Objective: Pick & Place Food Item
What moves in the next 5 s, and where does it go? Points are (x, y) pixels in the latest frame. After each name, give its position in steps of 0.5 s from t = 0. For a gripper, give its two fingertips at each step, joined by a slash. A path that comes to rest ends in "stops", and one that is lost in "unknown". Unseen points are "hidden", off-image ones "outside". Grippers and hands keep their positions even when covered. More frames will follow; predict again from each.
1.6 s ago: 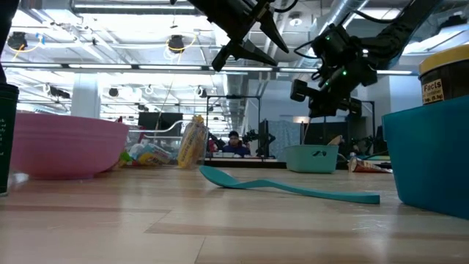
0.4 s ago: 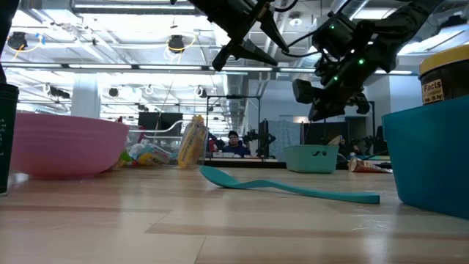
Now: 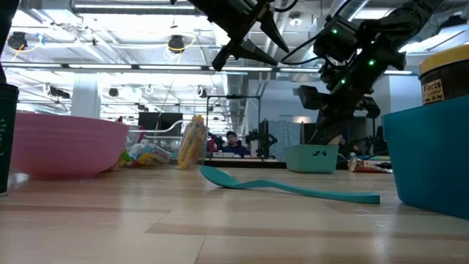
robot's left gripper: (278, 63)/(289, 51) (278, 63)/(289, 51) (278, 63)/(289, 51) (278, 63)/(289, 51) (278, 63)/(288, 51) (278, 63)/(289, 51) (290, 53)/(299, 39) (308, 7)/outside (292, 28)/(292, 12) outside (315, 10)/outside
robot's right gripper: (316, 127)/(319, 128) (320, 136)/(323, 136) (318, 141)/(321, 142) (321, 138)/(324, 139) (328, 135)/(332, 136) (325, 130)/(332, 131) (330, 117)/(336, 118) (338, 105)/(343, 106) (339, 92)/(343, 94) (337, 92)/(342, 94) (334, 90)/(339, 92)

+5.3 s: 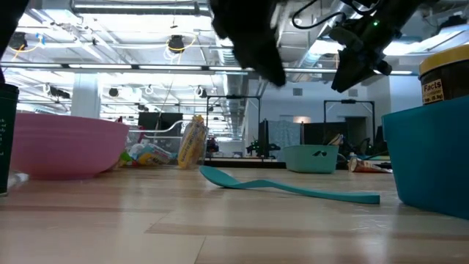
teal serving spoon: (287, 187) (287, 187) (287, 187) (287, 187) (287, 187) (287, 187) (287, 187) (287, 187) (291, 176) (298, 145) (299, 107)
robot's left gripper: (282, 85)/(281, 79) (263, 151)/(260, 150) (274, 156)/(264, 156) (278, 164)/(268, 166) (275, 188)/(265, 193) (267, 191)/(257, 195) (261, 193)/(252, 195) (259, 193)/(256, 194) (262, 190)/(260, 191) (276, 161)/(274, 162) (286, 108)/(285, 108)

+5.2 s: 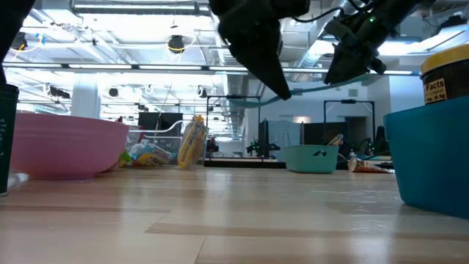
teal serving spoon: (297, 92) (302, 89) (307, 83) (310, 77) (313, 74) (313, 75) (311, 77) (311, 78) (314, 82) (318, 86) (328, 87)
robot's left gripper: (287, 99)/(287, 100) (302, 93)/(303, 93) (309, 84)/(311, 84) (315, 75)/(317, 74) (316, 75)/(318, 74) (316, 75)/(317, 74) (314, 77)/(315, 77) (311, 81)/(313, 80) (311, 81)/(313, 80) (311, 83)/(321, 78) (298, 63)/(308, 55)
robot's right gripper: (326, 84)/(331, 87) (322, 81)/(327, 85) (321, 60)/(325, 66) (328, 49)/(332, 57) (329, 48)/(333, 56) (334, 52)/(339, 60) (326, 57)/(331, 65) (325, 58)/(330, 66) (328, 62)/(328, 63) (330, 62)/(330, 63) (346, 64)/(346, 64)

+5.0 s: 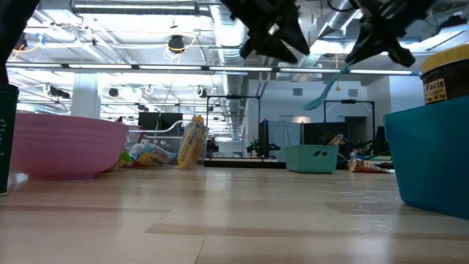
teal serving spoon: (328, 87) (334, 93) (325, 106) (317, 117) (311, 128) (309, 136) (308, 139) (307, 141) (306, 144) stops
robot's left gripper: (298, 63)/(308, 55) (299, 53)/(308, 46) (302, 49)/(310, 43) (303, 49)/(311, 41) stops
robot's right gripper: (346, 64)/(346, 64) (353, 66)/(354, 67) (339, 79)/(340, 80) (330, 90)/(331, 90) (327, 103)/(327, 104) (325, 113)/(325, 113) (325, 111)/(327, 112) (325, 112)/(326, 113) (323, 121)/(325, 122) stops

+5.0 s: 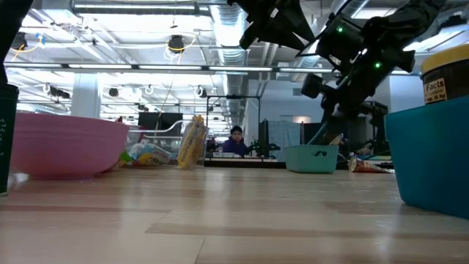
robot's left gripper: (304, 47)/(312, 39) (304, 47)/(312, 39) (304, 47)/(312, 39) (306, 44)/(315, 36) (278, 51)/(286, 43) (220, 31)/(228, 24) (165, 48)/(172, 46) (130, 91)/(138, 92) (122, 121)/(131, 124) (118, 130)/(130, 134) (118, 134)/(138, 139)
robot's right gripper: (322, 122)/(325, 124) (319, 126)/(327, 130) (321, 116)/(330, 120) (324, 94)/(332, 98) stops

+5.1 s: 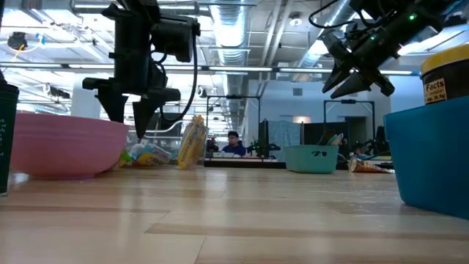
pink and yellow candy bag: (100, 164) (100, 164) (100, 164) (100, 164) (100, 164) (102, 164) (106, 163) (108, 160) (126, 145) (154, 121) (172, 94)
robot's left gripper: (121, 134)/(140, 139) (111, 143)/(128, 149) (111, 149)/(128, 154) (104, 153)/(117, 158) (107, 154)/(114, 157) (111, 155)/(113, 156) (116, 154)/(116, 154) (116, 153)/(116, 153) (139, 125)/(139, 125) (163, 98)/(163, 98) (182, 72)/(182, 72)

